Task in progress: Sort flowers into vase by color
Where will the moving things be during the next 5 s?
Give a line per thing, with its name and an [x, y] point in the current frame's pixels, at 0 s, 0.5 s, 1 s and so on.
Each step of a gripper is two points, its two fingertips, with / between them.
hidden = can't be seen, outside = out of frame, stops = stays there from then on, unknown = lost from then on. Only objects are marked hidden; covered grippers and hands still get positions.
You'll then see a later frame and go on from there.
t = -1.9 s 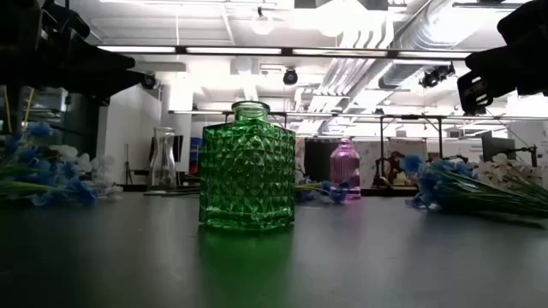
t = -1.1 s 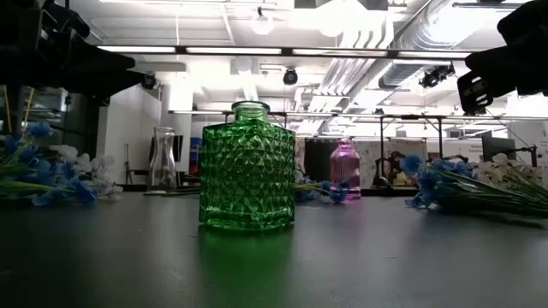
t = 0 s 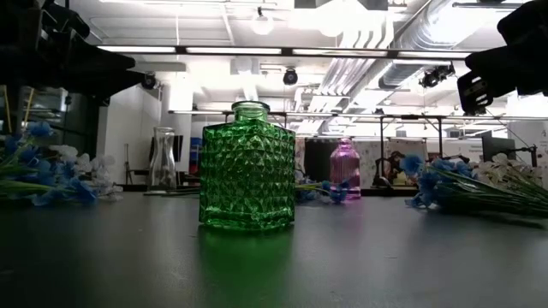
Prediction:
blue flower bunch: [36, 173] [36, 173] [36, 173] [36, 173] [36, 173] [36, 173] [36, 173] [45, 164] [103, 100] [209, 15] [196, 28]
left gripper: [135, 62]/[146, 77] [138, 41]/[152, 61] [141, 20]/[158, 46] [144, 3]/[163, 33] outside outside outside outside [45, 105]/[49, 112] [207, 32]/[204, 39] [199, 45]/[195, 50]

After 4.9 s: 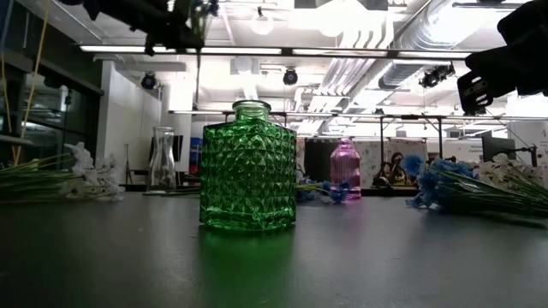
blue flower bunch: [201, 24] [177, 44] [168, 67] [173, 100] [173, 110] stops
blue flower bunch: [291, 191] [291, 191] [291, 191] [291, 191] [291, 191] [291, 191] [291, 191] [291, 191] [291, 191] [296, 169] [261, 124]
left gripper: [204, 40]/[200, 45] [179, 62]/[175, 67] [169, 86]/[165, 90] [172, 96]/[161, 105] [158, 80]/[151, 98] [196, 44]/[198, 72] [213, 104]/[208, 119] [230, 163]/[219, 166] [231, 187]/[222, 187] [233, 175]/[227, 175] [215, 133]/[210, 135]

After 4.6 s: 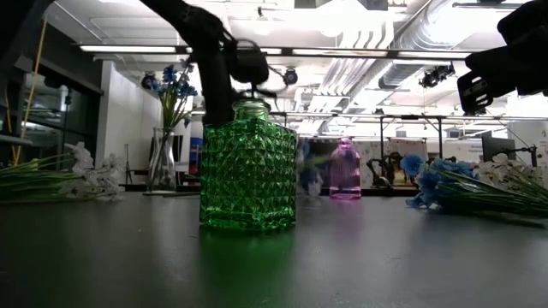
blue flower bunch: [298, 163] [252, 114] [207, 66] [161, 17] [158, 31] [165, 49] [169, 60] [170, 73] [171, 86] stops
left gripper: [235, 169]/[229, 170] [210, 124]/[205, 126] [186, 79]/[182, 82] [162, 33]/[159, 38] [158, 52]/[155, 56] [162, 64]/[159, 69] [165, 74]/[162, 79] [166, 86]/[162, 92] [166, 88]/[158, 98] [161, 77]/[157, 91] [151, 52]/[153, 78]

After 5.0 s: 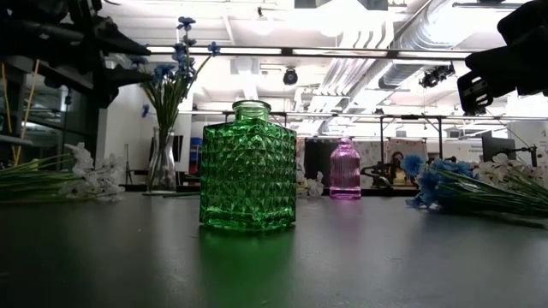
blue flower bunch: [471, 188] [471, 188] [471, 188] [471, 188] [471, 188] [471, 188] [471, 188] [471, 188] [466, 186] [440, 172] hidden
right gripper: [465, 60]/[497, 27] [465, 60]/[497, 27] [465, 60]/[497, 27] [465, 60]/[497, 27] outside [479, 29]/[454, 3] [490, 103]/[545, 79] [538, 161]/[546, 154] [514, 178]/[538, 168] [481, 180]/[494, 176] outside

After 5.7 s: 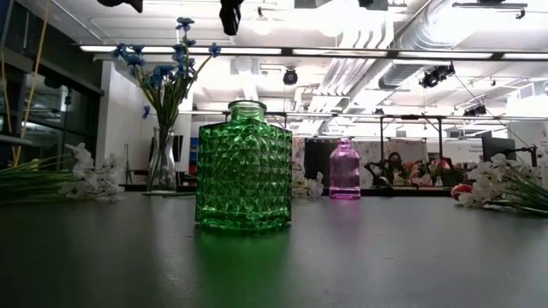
blue flower bunch: hidden hidden hidden hidden [219, 7] [175, 5] [184, 12] [180, 26] [157, 34] [150, 46] [150, 58]
left gripper: outside outside outside outside outside outside [188, 40]/[186, 46] [179, 55]/[177, 60] [162, 59]/[159, 64] [156, 66]/[152, 72] [158, 74]/[155, 80]
right gripper: outside outside outside outside outside outside [289, 12]/[298, 0] [280, 9]/[290, 0] [276, 2]/[285, 0] [276, 1]/[285, 0] outside

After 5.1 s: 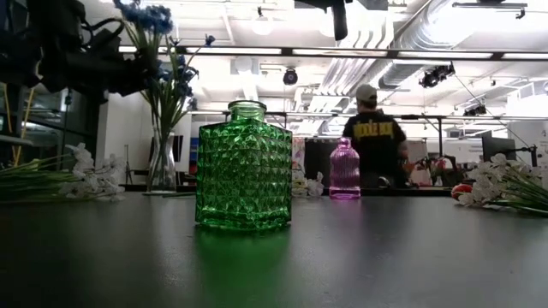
blue flower bunch: [150, 60] [148, 66] [156, 70] [160, 75] [159, 82] [157, 87] [145, 87] stops
left gripper: [158, 75]/[155, 81] [164, 75]/[160, 81] [169, 84]/[165, 90] [170, 93]/[166, 99] [167, 94]/[164, 100] [164, 93]/[160, 99] [153, 88]/[150, 94] [150, 93]/[146, 99] [150, 91]/[146, 97] stops
right gripper: outside outside outside outside outside outside outside outside [186, 88]/[174, 75] [185, 100]/[170, 88] [184, 120]/[164, 110]

